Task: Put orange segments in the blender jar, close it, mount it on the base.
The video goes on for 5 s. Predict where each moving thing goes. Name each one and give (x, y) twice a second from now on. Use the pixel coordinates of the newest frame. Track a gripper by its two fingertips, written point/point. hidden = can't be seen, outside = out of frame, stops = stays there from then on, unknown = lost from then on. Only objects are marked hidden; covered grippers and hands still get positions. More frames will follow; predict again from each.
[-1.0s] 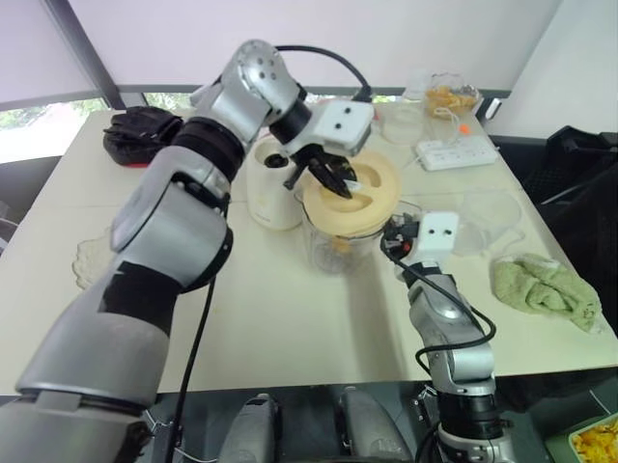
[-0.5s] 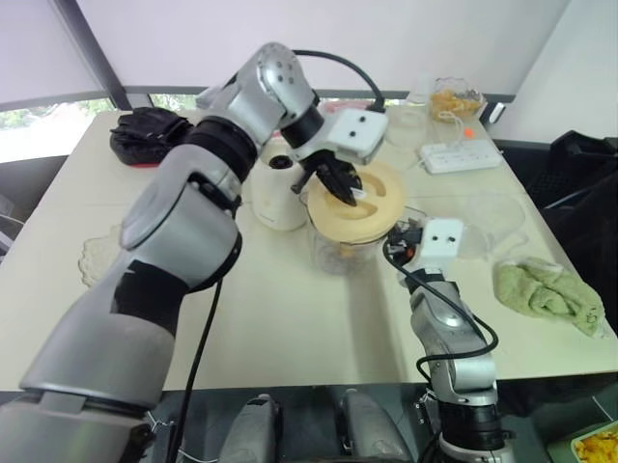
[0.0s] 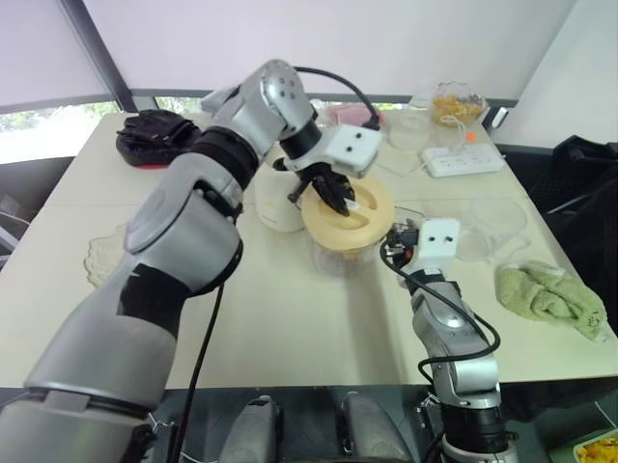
yellow blender lid: (348, 209) (345, 211) (346, 210) (351, 208) (348, 206) (344, 203) (336, 203) (345, 190) (366, 120) (377, 0) (270, 0)
clear blender jar: (348, 232) (346, 234) (346, 234) (348, 233) (347, 232) (344, 231) (338, 229) (344, 216) (361, 157) (369, 56) (272, 57)
orange segment: (349, 253) (348, 254) (348, 252) (348, 249) (346, 248) (344, 245) (339, 244) (341, 233) (352, 179) (359, 89) (275, 94)
left gripper: (349, 216)/(354, 201) (346, 217)/(352, 201) (349, 214)/(352, 199) (353, 210)/(354, 196) (351, 208)/(351, 193) (351, 210)/(351, 185) (376, 70)/(369, 67) (297, 173)/(283, 152) (272, 230)/(253, 209) (272, 246)/(249, 228) (260, 247)/(236, 230)
right gripper: (395, 222)/(406, 219) (393, 223)/(403, 220) (393, 220)/(404, 218) (397, 218)/(408, 215) (394, 215)/(405, 212) (390, 211)/(401, 208) (385, 207)/(396, 205) (394, 197)/(404, 194) (413, 137)/(424, 133) (423, 23)/(434, 19) (320, 34)/(330, 29)

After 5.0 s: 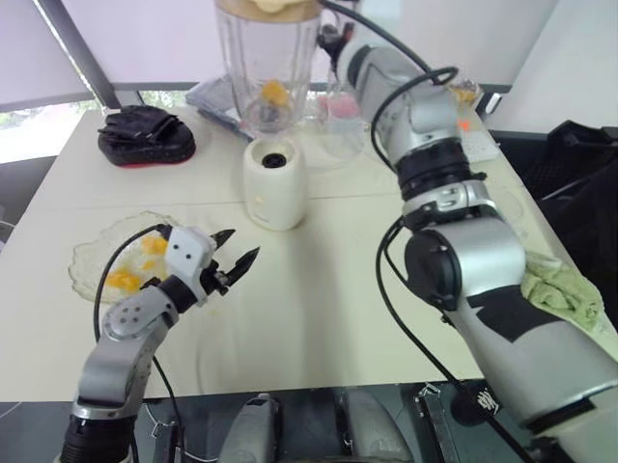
yellow blender lid: (270, 0) (255, 22) (264, 30) (270, 47) (260, 49) (252, 49) (259, 49) (258, 49) (253, 49) (264, 49) (266, 50)
clear blender jar: (272, 57) (264, 90) (269, 95) (275, 107) (269, 109) (264, 109) (268, 109) (268, 109) (265, 109) (274, 108) (275, 109)
orange segment: (275, 94) (268, 117) (273, 122) (281, 133) (276, 135) (275, 135) (277, 136) (277, 136) (276, 135) (282, 135) (282, 136)
left gripper: (260, 247)/(236, 230) (255, 249)/(230, 231) (254, 250)/(230, 231) (257, 245)/(233, 225) (258, 245)/(234, 225) (260, 245)/(236, 225) (265, 247)/(242, 226) (266, 245)/(243, 225) (266, 244)/(243, 224) (263, 240)/(240, 220) (239, 221)/(213, 203)
right gripper: (320, 34)/(330, 29) (306, 62)/(318, 57) (314, 72)/(324, 68) (317, 86)/(328, 81) (310, 96)/(328, 90) (302, 109)/(339, 98) (317, 124)/(360, 113) (312, 123)/(358, 112) (301, 127)/(344, 113) (320, 134)/(360, 116) (361, 194)/(393, 168)

